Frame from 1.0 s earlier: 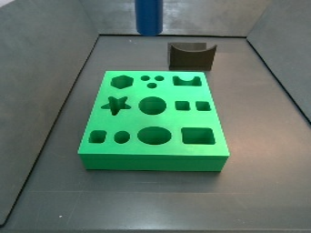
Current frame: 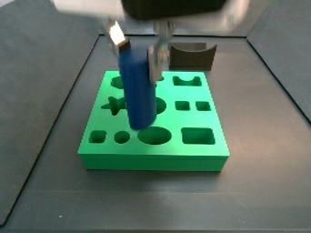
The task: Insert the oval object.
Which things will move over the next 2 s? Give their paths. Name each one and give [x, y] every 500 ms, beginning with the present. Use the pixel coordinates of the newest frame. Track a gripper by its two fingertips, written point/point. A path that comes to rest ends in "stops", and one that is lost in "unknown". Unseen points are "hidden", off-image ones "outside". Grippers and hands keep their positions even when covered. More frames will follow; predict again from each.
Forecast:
blue oval peg: [139, 88] [144, 101] [143, 103] [144, 108] [156, 108]
robot gripper: [125, 56]/[155, 80] [130, 73]/[162, 96] [135, 75]/[156, 104] [141, 82]/[148, 113] [156, 81]/[157, 113]

